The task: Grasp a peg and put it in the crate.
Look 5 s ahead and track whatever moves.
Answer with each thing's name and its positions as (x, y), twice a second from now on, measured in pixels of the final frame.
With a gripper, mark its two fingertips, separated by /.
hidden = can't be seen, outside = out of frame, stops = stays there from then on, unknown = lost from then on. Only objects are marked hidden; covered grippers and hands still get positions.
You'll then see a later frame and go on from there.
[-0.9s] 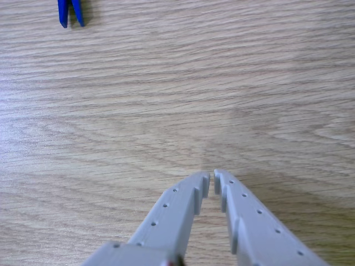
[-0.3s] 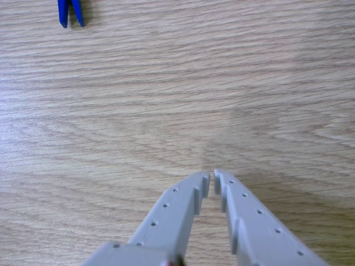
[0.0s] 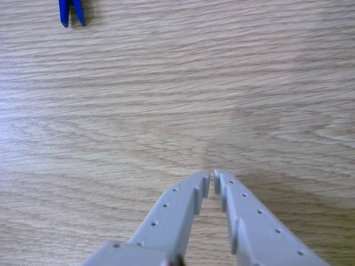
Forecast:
blue clothes peg: (70, 0) (72, 0) (72, 0) hidden (109, 0) (173, 81) (195, 138) (179, 165) (204, 182) stops
white robot gripper: (207, 174)/(217, 171) (207, 174)/(217, 171) (207, 174)/(217, 171) (207, 174)/(217, 171) (207, 174)/(217, 172) (175, 172)/(217, 172) (157, 171)/(216, 172) (155, 170)/(216, 172) (190, 172)/(218, 173) stops

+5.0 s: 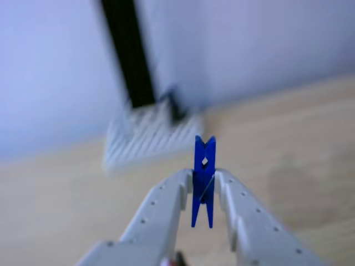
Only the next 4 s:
blue clothes peg: (204, 181) (204, 180) (204, 180) (204, 181) (204, 181) (187, 212) (183, 219) (308, 206) (322, 166)
white robot gripper: (190, 171)/(217, 171) (190, 171)/(217, 171) (190, 171)/(217, 171) (190, 171)/(217, 171) (190, 171)/(217, 171) (183, 171)/(216, 171) (206, 173)/(216, 171) stops

